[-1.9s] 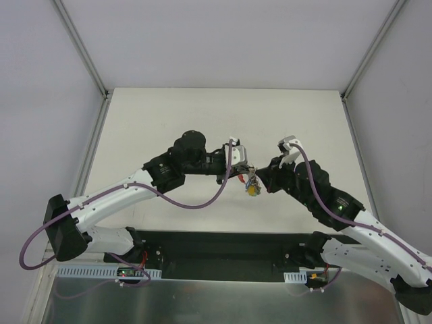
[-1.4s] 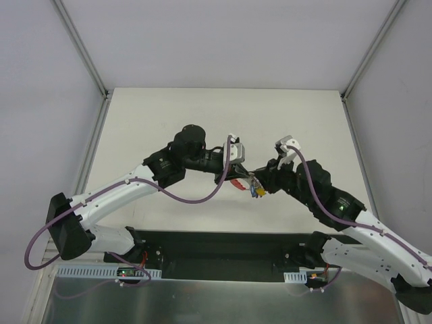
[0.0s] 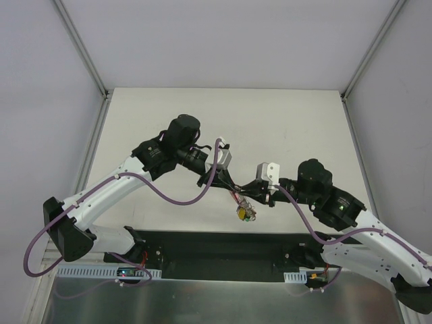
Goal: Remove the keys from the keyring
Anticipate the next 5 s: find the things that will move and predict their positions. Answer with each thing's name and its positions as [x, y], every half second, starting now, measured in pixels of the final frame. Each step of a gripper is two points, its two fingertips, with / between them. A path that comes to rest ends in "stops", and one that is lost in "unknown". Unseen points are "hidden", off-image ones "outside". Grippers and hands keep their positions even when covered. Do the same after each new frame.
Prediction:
red-handled keyring with keys: [243, 205] [243, 199] [244, 194] [245, 194] [244, 194] [243, 192] [245, 189] stops
robot's left gripper: [237, 188]/[237, 188] [236, 187]/[236, 187] [236, 183]/[236, 183] [237, 180]/[237, 180] [236, 181]/[236, 181] [230, 178]/[230, 185] [235, 173]/[235, 182] [240, 177]/[241, 184] [240, 173]/[241, 182] [240, 176]/[240, 184] [236, 183]/[236, 190]
robot's right gripper: [238, 192]/[239, 190] [239, 193]/[239, 190] [242, 187]/[242, 187] [241, 185]/[241, 185] [239, 183]/[239, 183] [240, 181]/[240, 181] [242, 179]/[242, 179] [241, 180]/[241, 180] [242, 181]/[242, 181] [242, 181]/[242, 181] [244, 178]/[244, 178]

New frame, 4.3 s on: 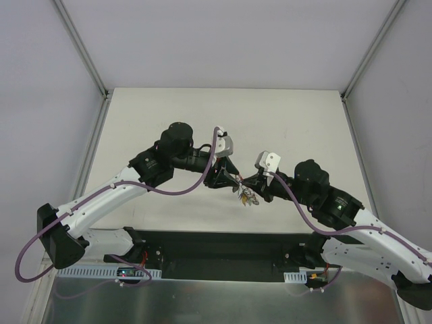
robot's left gripper: [240, 174]/[240, 182] [236, 179]/[236, 186] [236, 183]/[237, 190] [240, 179]/[241, 186] [241, 176]/[242, 183] [241, 179]/[242, 184] stops

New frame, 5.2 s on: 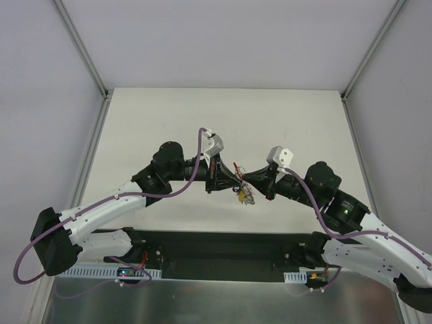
red-handled keyring with keys: [244, 187] [247, 188] [246, 191] [244, 194] [241, 198] [240, 197] [241, 200] [243, 202] [244, 204] [244, 209] [242, 211]
robot's left gripper: [242, 182]/[242, 182] [243, 181]/[243, 183] [243, 184]/[243, 184] [237, 189]/[237, 189] [236, 198]/[236, 198] [237, 203]/[237, 203] [237, 207]/[237, 207] stops
robot's right gripper: [242, 176]/[242, 176] [243, 179]/[243, 179] [244, 181]/[244, 181] [242, 189]/[242, 189] [239, 197]/[239, 197] [240, 202]/[240, 202] [240, 205]/[240, 205] [242, 206]/[242, 206] [243, 205]/[243, 205] [245, 203]/[245, 203] [246, 200]/[246, 200]

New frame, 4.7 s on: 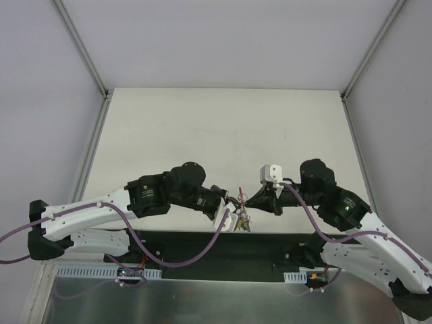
red-handled keyring with keys: [242, 212] [242, 211] [241, 209] [240, 205] [241, 200] [242, 195] [241, 192] [238, 196] [235, 205] [240, 214] [241, 218]
robot's left gripper: [242, 208]/[242, 208] [240, 208]/[240, 208] [240, 207]/[240, 207] [240, 207]/[240, 207] [242, 202]/[242, 202] [244, 198]/[244, 198] [245, 196]/[245, 196] [240, 195]/[240, 206] [215, 178]/[215, 195] [235, 192]/[233, 200] [239, 198]/[236, 205]
robot's right gripper: [245, 203]/[245, 203] [247, 199]/[247, 199] [244, 197]/[244, 197] [242, 193]/[242, 193] [241, 186]/[241, 186] [240, 183]/[240, 183] [239, 182]/[239, 182] [234, 182]/[234, 182] [235, 194]/[235, 194] [237, 203]/[237, 203] [237, 207]/[237, 207]

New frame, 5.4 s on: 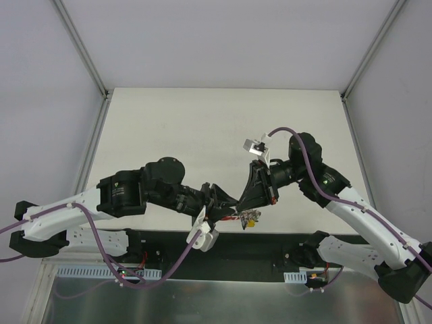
red-handled keyring with keys: [244, 217] [242, 222] [243, 227] [240, 220] [233, 203] [232, 197] [233, 196] [231, 195] stops
robot's left gripper: [240, 205]/[237, 211] [243, 213]/[240, 218] [244, 222]/[244, 222] [244, 216]/[244, 216] [239, 193]/[239, 193] [232, 183]/[232, 183] [233, 181]/[233, 181] [234, 181]/[234, 181] [233, 177]/[233, 177] stops
robot's right gripper: [236, 209]/[236, 209] [237, 215]/[237, 215] [239, 220]/[239, 220] [236, 208]/[235, 208] [240, 171]/[242, 170] [252, 176]/[257, 170] [240, 190]/[241, 182] [235, 189]/[236, 184] [241, 189]/[243, 180] [238, 185]/[239, 177] [237, 179]/[237, 179]

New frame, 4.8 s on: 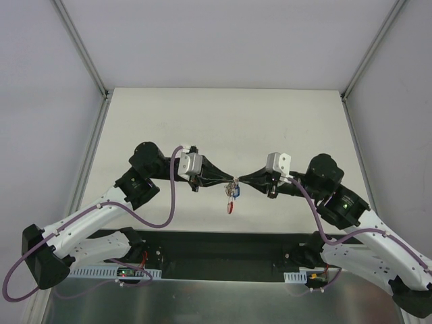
red-handled keyring with keys: [232, 194] [232, 191] [231, 189] [230, 195] [230, 199] [229, 199] [228, 195] [228, 188] [229, 185] [230, 181] [228, 188]
robot's left gripper: [233, 178]/[233, 178] [234, 175]/[234, 175] [232, 172]/[232, 172] [231, 179]/[231, 179] [232, 181]/[232, 181] [231, 181]/[231, 181] [232, 175]/[232, 175] [230, 166]/[230, 166] [227, 163]/[227, 163] [223, 155]/[224, 167] [228, 151]/[227, 167]
robot's right gripper: [238, 179]/[238, 179] [233, 177]/[233, 177] [236, 175]/[236, 175] [243, 179]/[245, 172] [240, 186]/[241, 179] [234, 189]/[235, 184] [233, 182]/[233, 182] [231, 173]/[231, 173] [233, 168]/[233, 168] [237, 167]/[237, 167] [235, 179]/[235, 179]

